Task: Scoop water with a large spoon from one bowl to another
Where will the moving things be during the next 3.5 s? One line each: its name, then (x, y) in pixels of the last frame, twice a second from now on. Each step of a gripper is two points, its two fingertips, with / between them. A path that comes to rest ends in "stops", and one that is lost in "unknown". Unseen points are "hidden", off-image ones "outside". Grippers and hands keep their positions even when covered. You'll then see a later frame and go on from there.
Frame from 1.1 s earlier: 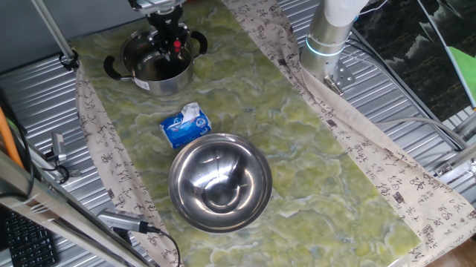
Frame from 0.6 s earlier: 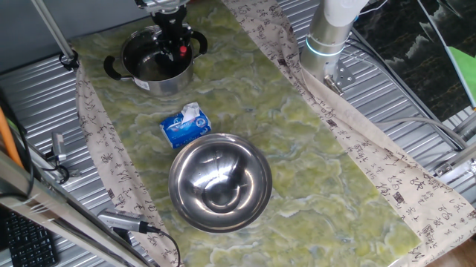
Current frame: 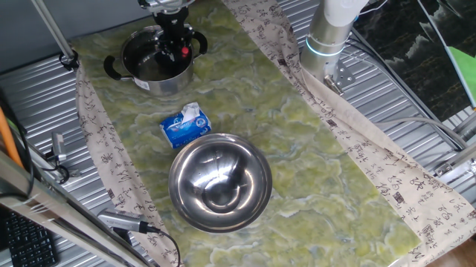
gripper: (180, 57)/(174, 59) (179, 57)/(173, 59) (178, 59)/(172, 61) (178, 59)/(172, 61) (182, 56)/(167, 62) (177, 51)/(161, 56) (175, 48)/(162, 50) (176, 48)/(164, 44)

